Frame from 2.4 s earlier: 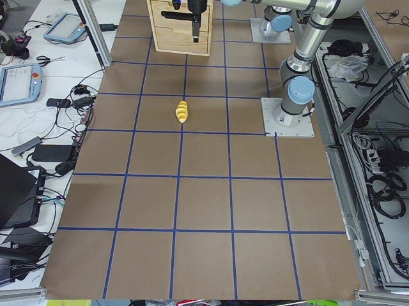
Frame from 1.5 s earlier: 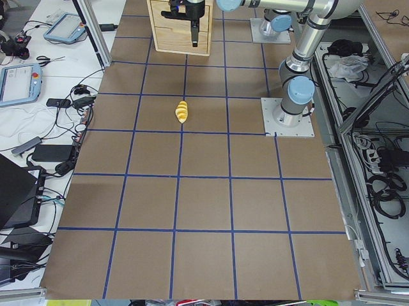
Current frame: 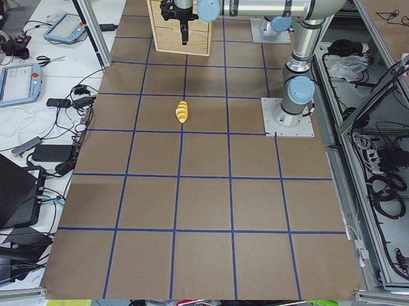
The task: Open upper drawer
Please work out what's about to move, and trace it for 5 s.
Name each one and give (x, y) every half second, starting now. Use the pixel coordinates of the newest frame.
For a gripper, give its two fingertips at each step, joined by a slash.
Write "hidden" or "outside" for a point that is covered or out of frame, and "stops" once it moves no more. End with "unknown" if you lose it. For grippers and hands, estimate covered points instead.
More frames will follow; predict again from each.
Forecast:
black robot gripper: (185, 45)/(185, 42) (185, 34)/(185, 31) (185, 31)/(185, 28) (185, 32)/(185, 29) (185, 33)/(185, 30) (185, 33)/(185, 31) (184, 34)/(184, 32) (183, 36)/(183, 33) (181, 39)/(181, 36) (178, 42)/(178, 40) (176, 46)/(176, 43)

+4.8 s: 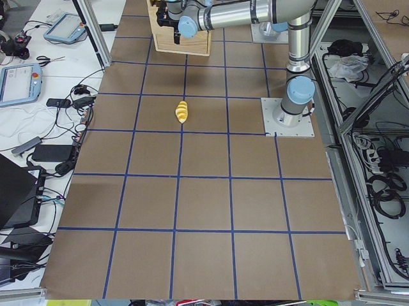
wooden drawer with black handle: (180, 12) (179, 15) (178, 18) (178, 20) (177, 24) (176, 27) stops
black robot gripper: (177, 44)/(177, 41) (176, 48)/(176, 45) (174, 51)/(174, 49) (173, 55)/(173, 52) (173, 58)/(173, 56) (174, 62)/(174, 59) (178, 59)/(178, 57) (184, 55)/(184, 53) (189, 52)/(189, 49) stops

